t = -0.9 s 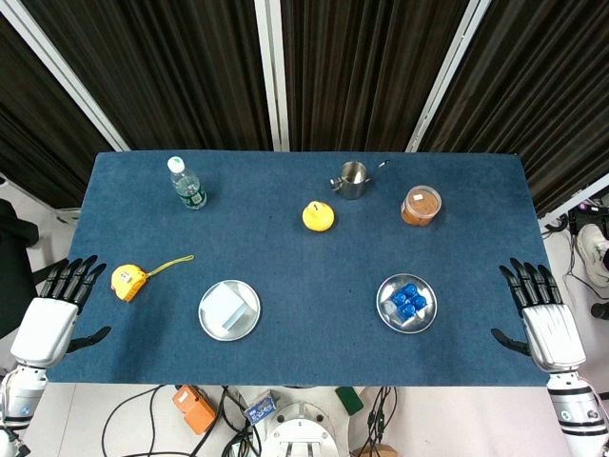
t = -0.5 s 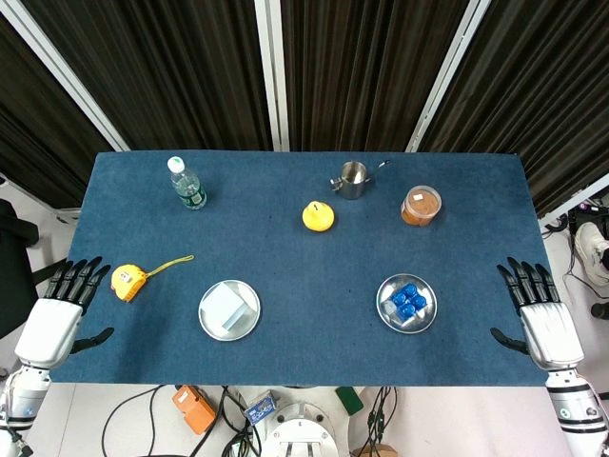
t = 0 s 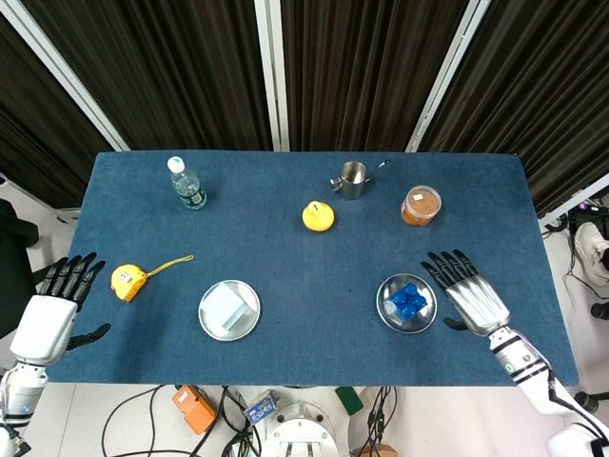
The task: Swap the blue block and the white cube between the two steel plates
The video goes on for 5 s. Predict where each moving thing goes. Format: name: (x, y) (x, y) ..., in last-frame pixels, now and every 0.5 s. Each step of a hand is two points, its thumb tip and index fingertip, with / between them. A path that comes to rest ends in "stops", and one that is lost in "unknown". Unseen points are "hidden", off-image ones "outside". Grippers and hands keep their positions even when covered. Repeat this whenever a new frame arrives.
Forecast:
blue toy block: (408, 301) (408, 301) (405, 300) (372, 290) (329, 276) (313, 267) stops
bluish white cube: (225, 307) (225, 307) (225, 307) (225, 307) (225, 307) (225, 307) (225, 307) (225, 307) (239, 306) (299, 318) (336, 316)
left robot hand: (109, 326)/(105, 262) (105, 324)/(99, 260) (103, 323)/(94, 258) (104, 324)/(95, 259) (109, 328)/(102, 262) (134, 333)/(137, 271) (177, 332)/(198, 282) (215, 328)/(243, 284) (230, 324)/(254, 289) (286, 335)/(312, 300) (321, 333)/(351, 292)
right robot hand: (444, 320)/(422, 263) (419, 322)/(398, 268) (410, 316)/(396, 276) (381, 305)/(363, 272) (336, 290)/(314, 255) (350, 288)/(323, 243) (437, 310)/(419, 249) (480, 343)/(475, 277) (485, 344)/(481, 277) (494, 340)/(495, 271) (503, 335)/(508, 266)

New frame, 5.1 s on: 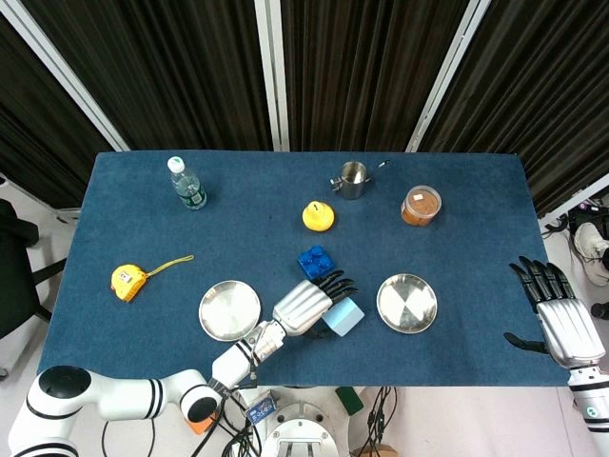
blue toy block: (315, 264) (315, 264) (315, 264) (315, 264) (315, 267) (299, 279) (244, 295) (239, 302) stops
bluish white cube: (342, 314) (350, 315) (350, 315) (350, 315) (350, 315) (350, 315) (350, 315) (350, 315) (350, 315) (350, 315) (361, 311)
left robot hand: (326, 331)/(357, 289) (336, 319)/(367, 266) (310, 277)/(332, 224) (313, 284)/(336, 230) (308, 285)/(322, 248) (289, 295)/(305, 257) (235, 311)/(250, 274) (225, 321)/(246, 278) (183, 330)/(202, 273) (131, 332)/(138, 271) (119, 332)/(124, 271)
right robot hand: (504, 334)/(510, 265) (509, 334)/(517, 264) (509, 336)/(517, 266) (512, 335)/(521, 264) (512, 335)/(521, 264) (509, 338)/(515, 268) (503, 341)/(507, 271) (494, 343)/(494, 274) (445, 344)/(427, 281) (377, 336)/(347, 291) (352, 323)/(336, 297)

